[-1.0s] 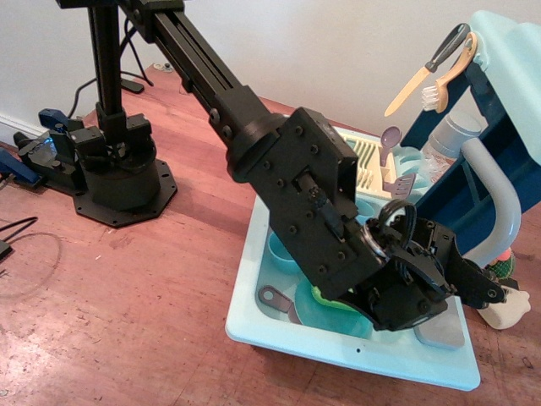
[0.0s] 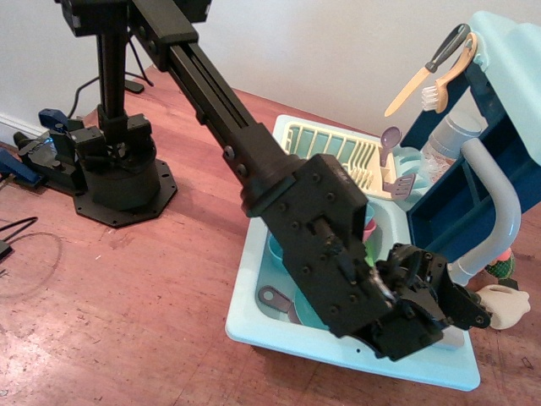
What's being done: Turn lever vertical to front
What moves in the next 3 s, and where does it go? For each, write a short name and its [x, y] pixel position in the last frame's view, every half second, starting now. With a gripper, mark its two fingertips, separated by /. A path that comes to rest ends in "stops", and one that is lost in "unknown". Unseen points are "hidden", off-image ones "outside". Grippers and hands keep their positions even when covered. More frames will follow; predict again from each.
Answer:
black robot gripper: [490, 321]/[487, 313] [423, 293]/[426, 283] [368, 279]/[377, 271] [338, 257]/[345, 253] [305, 267]/[310, 279] [293, 274]/[301, 269] [293, 273]/[301, 268]

